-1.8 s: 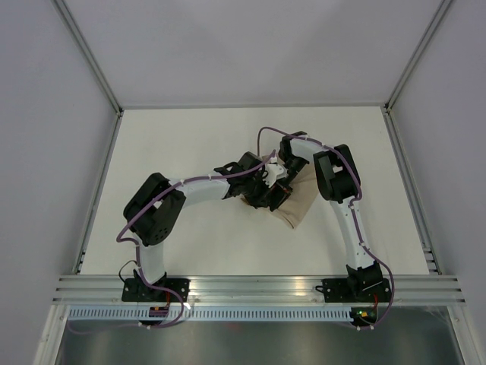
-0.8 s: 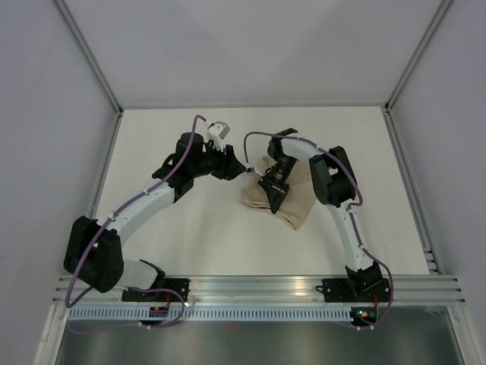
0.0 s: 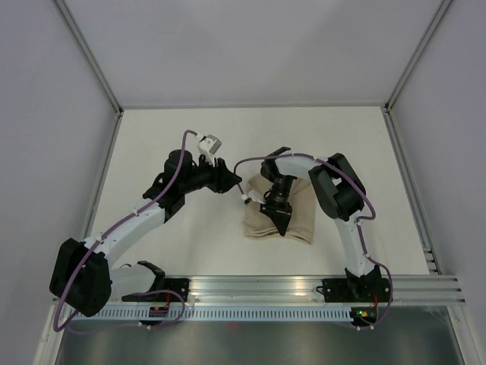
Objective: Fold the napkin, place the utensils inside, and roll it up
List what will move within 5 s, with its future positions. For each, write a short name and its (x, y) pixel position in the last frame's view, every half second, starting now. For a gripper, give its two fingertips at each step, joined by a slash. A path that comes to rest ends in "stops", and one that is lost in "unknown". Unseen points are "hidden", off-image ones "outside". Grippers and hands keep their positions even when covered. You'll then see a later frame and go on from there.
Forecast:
robot's left gripper: (235, 175)/(241, 179) (250, 205)/(258, 216) (265, 207)/(270, 220) (273, 218)/(276, 231) (275, 218)/(276, 232) (277, 217)/(278, 230) (275, 215)/(276, 228) (267, 220)/(268, 233) (271, 218)/(272, 230) (273, 222)/(274, 232) (274, 227)/(274, 228)

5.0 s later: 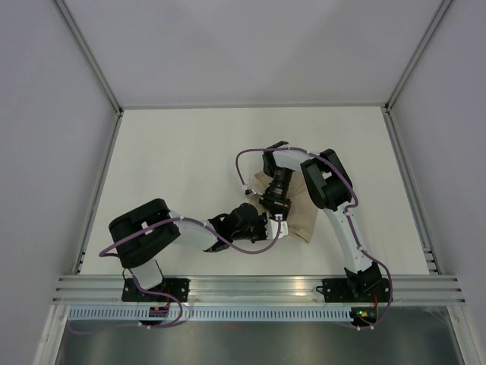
beige cloth napkin: (286, 205) (277, 198) (271, 193) (270, 194) (269, 194) (268, 194) (267, 194) stops
robot's left gripper: (275, 227)/(275, 228) (277, 225)/(277, 226) (275, 224)/(275, 224) (271, 225)/(271, 225) (271, 221)/(271, 221) (270, 224)/(270, 224) (269, 225)/(269, 225) (267, 224)/(267, 224) stops
robot's right gripper: (280, 229)/(281, 229) (280, 226)/(281, 224) (279, 207)/(282, 202) (296, 189)/(299, 182) (293, 200)/(296, 189) (282, 220)/(283, 206) (283, 227)/(284, 212) (284, 233)/(284, 217) (277, 232)/(275, 217) (278, 231)/(276, 221) (274, 223)/(274, 222)

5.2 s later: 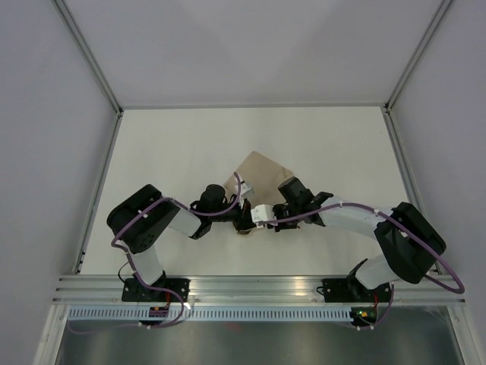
beige cloth napkin: (263, 194) (262, 201) (263, 203) (265, 205) (265, 205) (265, 205) (265, 205) (265, 205) (263, 206) (261, 209) (262, 210)
robot's left gripper: (261, 221)/(262, 223) (253, 211)/(255, 213) (247, 197)/(249, 199) (268, 210)/(271, 215) (267, 228)/(270, 238) (266, 230)/(269, 240) (271, 235)/(272, 238) stops
robot's right gripper: (273, 225)/(273, 224) (273, 231)/(272, 230) (274, 231)/(274, 231) (275, 236)/(274, 235) (274, 235)/(274, 235) (274, 235)/(274, 235) (274, 235)/(274, 235) (274, 235)/(274, 235) (273, 217)/(274, 214) (296, 183)/(300, 175) (295, 225)/(295, 210)

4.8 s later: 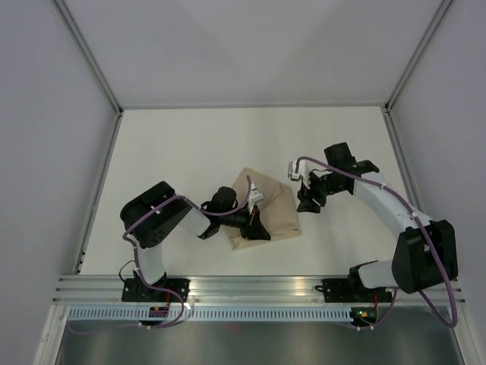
beige cloth napkin: (262, 210) (261, 210) (260, 211) (260, 211) (260, 211) (258, 211) (255, 212) (254, 212) (254, 213) (251, 224) (254, 225)
robot's left gripper: (270, 236)/(270, 237) (270, 236)/(270, 237) (269, 236)/(270, 237) (269, 236)/(269, 237) (269, 236)/(269, 237) (269, 236)/(269, 237) (268, 236)/(269, 237) (269, 237)/(269, 237) (268, 237)/(269, 237) (264, 232)/(264, 232) (252, 202)/(252, 202)
robot's right gripper: (297, 209)/(298, 196) (292, 245)/(289, 230) (284, 243)/(281, 229) (283, 236)/(280, 223) (281, 232)/(278, 217) (290, 247)/(287, 234) (286, 238)/(284, 226) (283, 233)/(281, 223) (283, 234)/(282, 230) (289, 247)/(287, 244) (287, 248)/(286, 246)

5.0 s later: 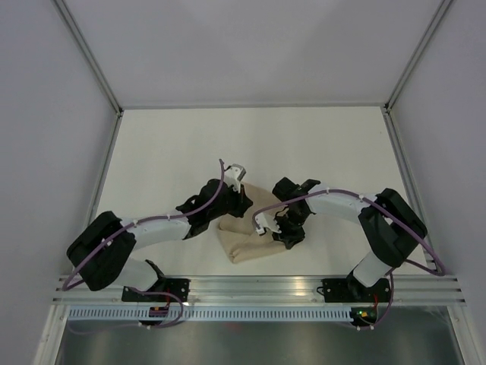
beige cloth napkin: (254, 225) (259, 224) (263, 225) stops
robot's left gripper: (252, 202)/(252, 202) (219, 199)/(219, 199) (250, 215)/(254, 218) (272, 236)/(275, 247) (274, 248)/(276, 264) (276, 247)/(277, 259) (276, 244)/(278, 250) (279, 246)/(279, 246) (277, 246)/(277, 246) (276, 244)/(276, 244) (276, 242)/(276, 242)
robot's right gripper: (287, 248)/(286, 246) (285, 253)/(284, 251) (285, 255)/(285, 254) (284, 251)/(284, 250) (284, 251)/(284, 250) (284, 251)/(285, 250) (285, 250)/(285, 250) (283, 247)/(284, 244) (279, 200)/(282, 192) (299, 197)/(302, 187) (295, 232)/(294, 215)

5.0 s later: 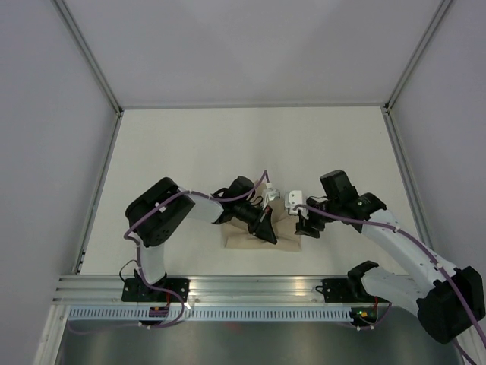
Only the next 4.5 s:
beige cloth napkin: (264, 221) (262, 221) (259, 222) (254, 224) (252, 226) (263, 221) (278, 212) stops
robot's left gripper: (276, 242)/(276, 242) (275, 241)/(275, 241) (273, 240)/(273, 240) (271, 239)/(271, 239) (257, 192)/(258, 192) (210, 171)/(214, 172) (257, 202)/(261, 208) (283, 221)/(284, 234) (282, 226)/(282, 240) (281, 231)/(281, 231)
robot's right gripper: (295, 232)/(294, 215) (286, 250)/(283, 233) (279, 251)/(277, 241) (277, 242)/(277, 240) (281, 240)/(280, 238) (284, 237)/(284, 236) (295, 232)/(295, 232) stops

